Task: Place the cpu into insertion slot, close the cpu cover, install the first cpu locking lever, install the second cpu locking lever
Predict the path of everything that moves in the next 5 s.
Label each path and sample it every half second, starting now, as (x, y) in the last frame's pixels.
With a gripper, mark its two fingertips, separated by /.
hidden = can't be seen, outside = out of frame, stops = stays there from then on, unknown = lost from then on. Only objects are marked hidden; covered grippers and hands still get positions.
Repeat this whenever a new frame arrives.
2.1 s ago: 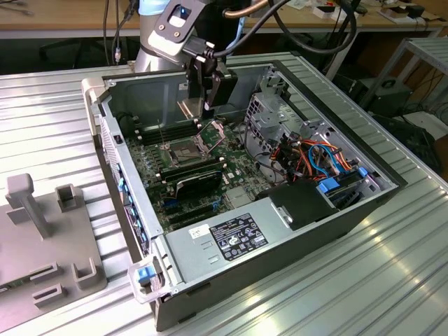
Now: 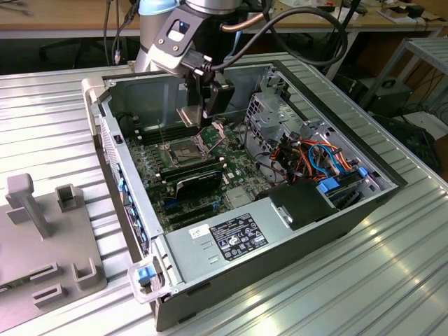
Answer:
square silver CPU: (191, 116) (191, 117) (190, 119) (190, 120) (190, 122) (190, 123) (190, 124) (190, 125) stops
gripper: (205, 125)/(194, 109) (205, 127)/(194, 110) (205, 129)/(194, 112) (204, 131)/(193, 114) (204, 131)/(193, 115) (204, 132)/(193, 115) (204, 133)/(193, 117) stops

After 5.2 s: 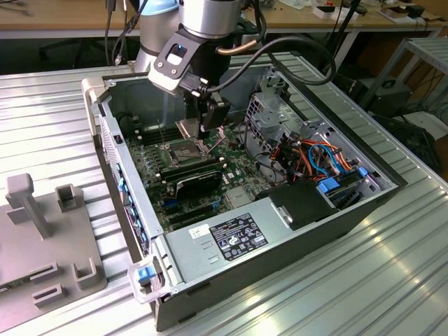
square silver CPU: (189, 129) (189, 131) (190, 132) (191, 133) (191, 133) (191, 133) (190, 135) (190, 136) (190, 137) stops
gripper: (203, 137)/(192, 121) (203, 140)/(192, 123) (204, 141)/(194, 125) (204, 142)/(194, 125) (204, 142)/(194, 125) (204, 142)/(194, 125) (204, 144)/(194, 127) stops

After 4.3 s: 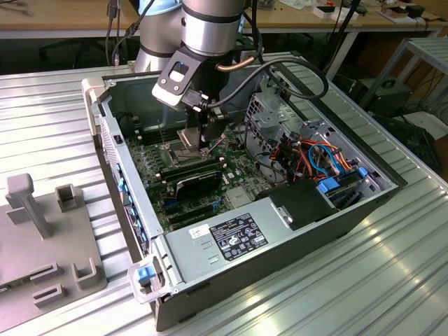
square silver CPU: (190, 138) (191, 140) (191, 141) (192, 143) (192, 144) (192, 145) (192, 146) stops
gripper: (203, 146)/(193, 129) (203, 146)/(193, 129) (204, 147)/(194, 131) (203, 150)/(194, 134) (203, 152)/(193, 136) (202, 153)/(193, 137) (202, 154)/(192, 138) stops

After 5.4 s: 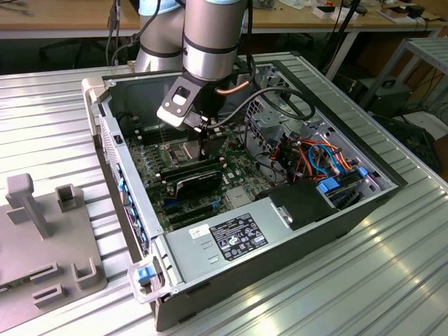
square silver CPU: (195, 149) (197, 149) (198, 148) (198, 148) (196, 147) (194, 145) (193, 143) (191, 141) (189, 141) stops
gripper: (204, 157)/(194, 141) (206, 156)/(197, 141) (206, 156)/(197, 141) (206, 157)/(197, 141) (207, 157)/(197, 141) (206, 155)/(197, 140) (203, 151)/(194, 136) (200, 148)/(191, 133) (198, 147)/(190, 133) stops

